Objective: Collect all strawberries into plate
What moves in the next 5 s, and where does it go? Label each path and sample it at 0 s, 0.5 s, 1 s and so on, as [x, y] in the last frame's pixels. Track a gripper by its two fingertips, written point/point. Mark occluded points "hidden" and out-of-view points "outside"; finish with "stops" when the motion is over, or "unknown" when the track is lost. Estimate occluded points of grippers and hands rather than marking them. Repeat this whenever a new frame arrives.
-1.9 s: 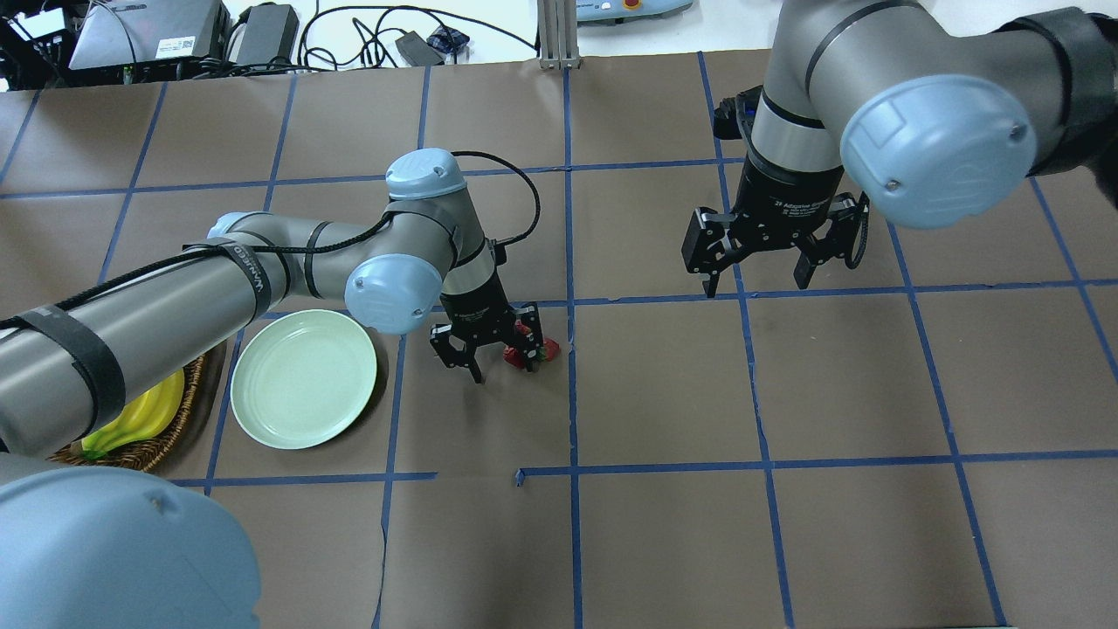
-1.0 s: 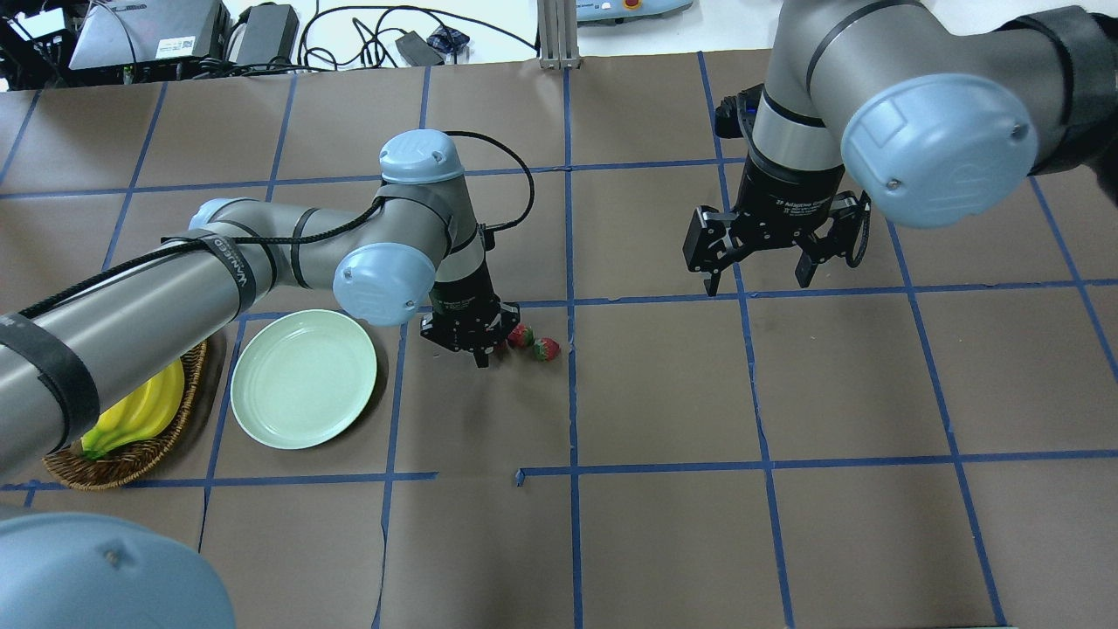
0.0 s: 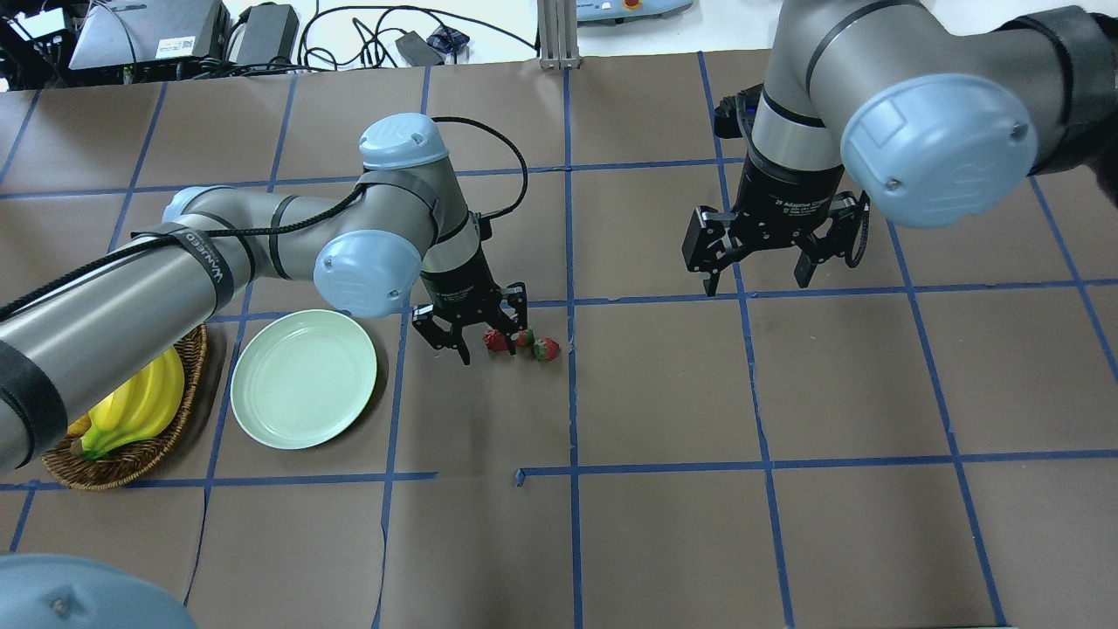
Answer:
red strawberry: [496, 341] [496, 341] [496, 341] [496, 341] [496, 340] [495, 339] [485, 333] [386, 336] [311, 352] [329, 374] [345, 387]
robot's left gripper: [473, 359]/[508, 350] [456, 340]/[515, 319] [451, 347]/[498, 308] [458, 356]/[497, 312] [470, 355]/[505, 311] [482, 352]/[504, 326] [482, 339]/[496, 324] [385, 339]/[406, 331] [287, 355]/[312, 351] [272, 352]/[327, 342] [312, 327]/[371, 295]

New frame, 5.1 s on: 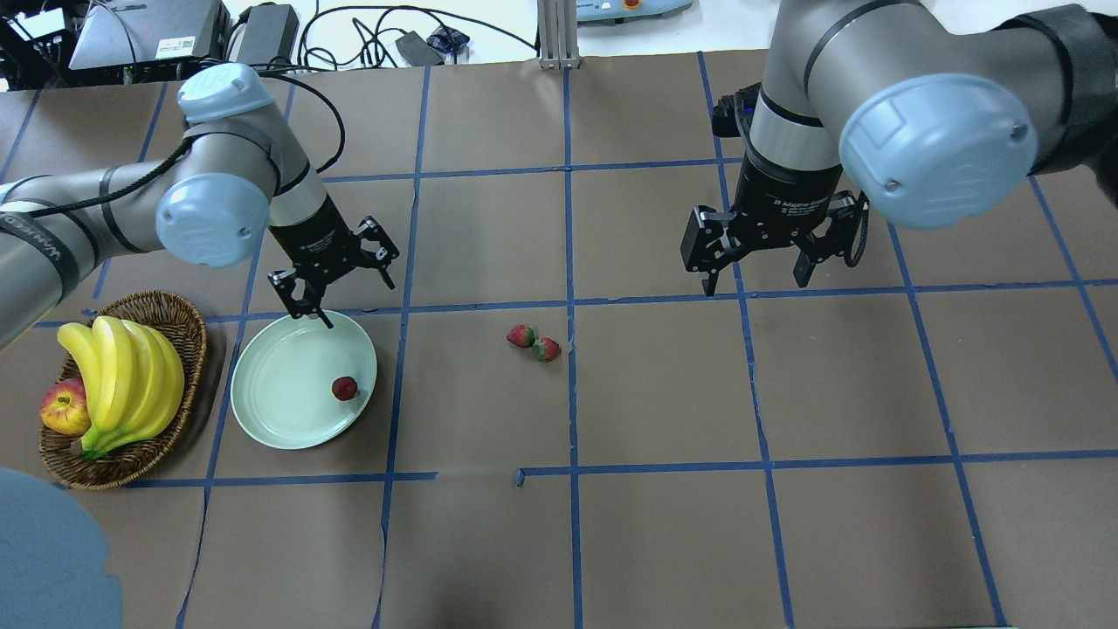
red strawberry: [521, 335] [521, 335] [521, 335] [522, 335] [523, 334] [514, 325] [450, 302] [347, 315] [311, 349] [274, 367] [274, 367]
robot's left gripper: [331, 324]/[387, 288] [419, 324]/[452, 274] [473, 326]/[491, 274] [504, 348]/[519, 298] [518, 356]/[530, 316] [519, 338]/[525, 319] [451, 317]/[463, 299] [338, 325]/[360, 315] [299, 353]/[326, 350] [281, 343]/[348, 339] [362, 316]/[427, 324]

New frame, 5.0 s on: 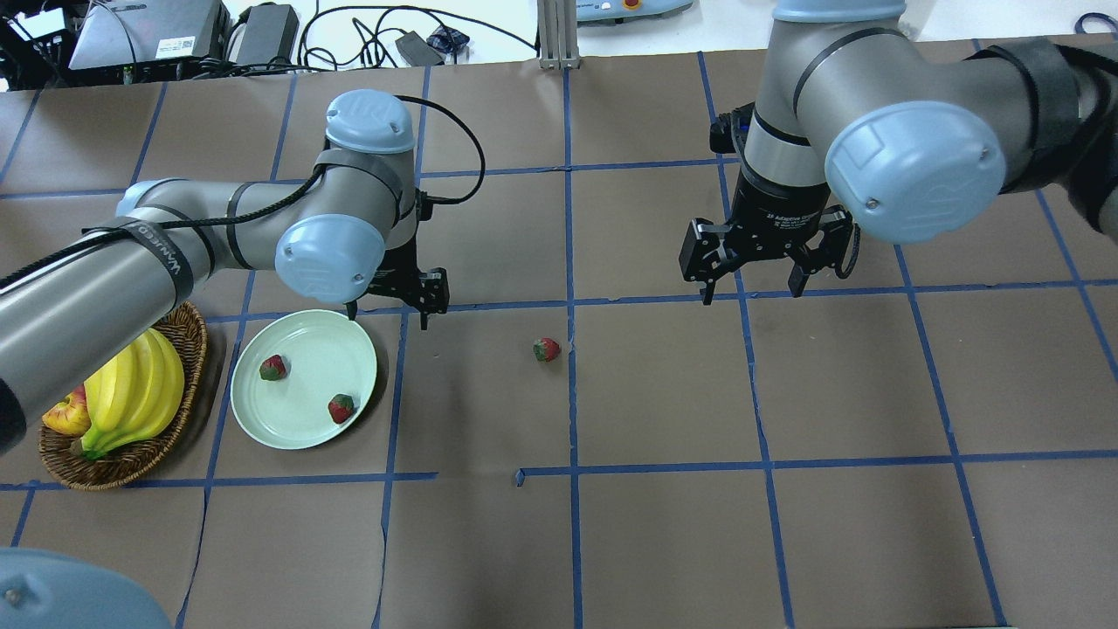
red strawberry: [547, 349] [547, 349] [547, 349] [547, 349] [547, 349] hidden hidden hidden hidden [282, 342] [284, 343]
robot's left gripper: [356, 316]/[421, 323] [439, 306]/[495, 327] [488, 302]/[535, 329] [514, 322]/[557, 352] [526, 333]/[556, 357] [534, 333]/[548, 344] [473, 303]/[488, 314] [349, 322]/[363, 332] [308, 346]/[324, 358] [271, 310]/[320, 332] [244, 264]/[310, 276]
robot's right gripper: [709, 298]/[791, 291] [723, 296]/[805, 286] [759, 289]/[842, 275] [772, 287]/[856, 272] [772, 291]/[856, 276] [771, 291]/[855, 276] [771, 289]/[854, 274] [768, 288]/[851, 274] [768, 286]/[851, 271] [769, 281]/[852, 266] [769, 263]/[856, 251]

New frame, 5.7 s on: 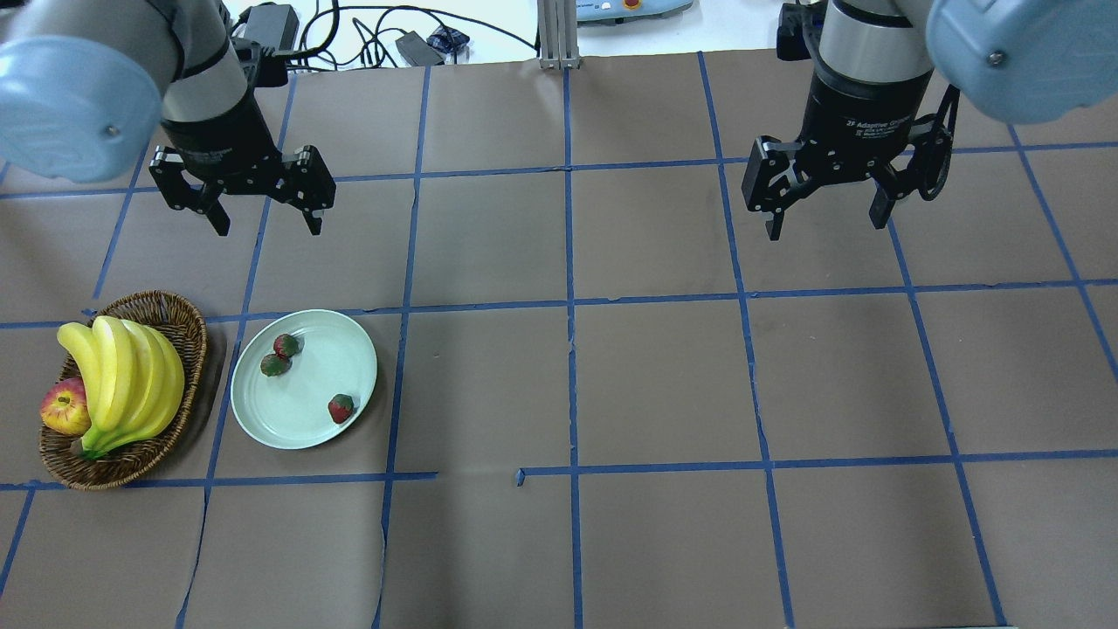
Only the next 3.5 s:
robot's left gripper: [231, 233]/[315, 231] [213, 234]/[306, 235] [301, 258]/[388, 258] [301, 250]/[390, 247] [275, 250]/[366, 245] stops
robot's right gripper: [776, 233]/[872, 222] [769, 233]/[865, 222] [765, 233]/[861, 221] [759, 234]/[854, 224] [761, 230]/[855, 220] [741, 223]/[834, 216] stops

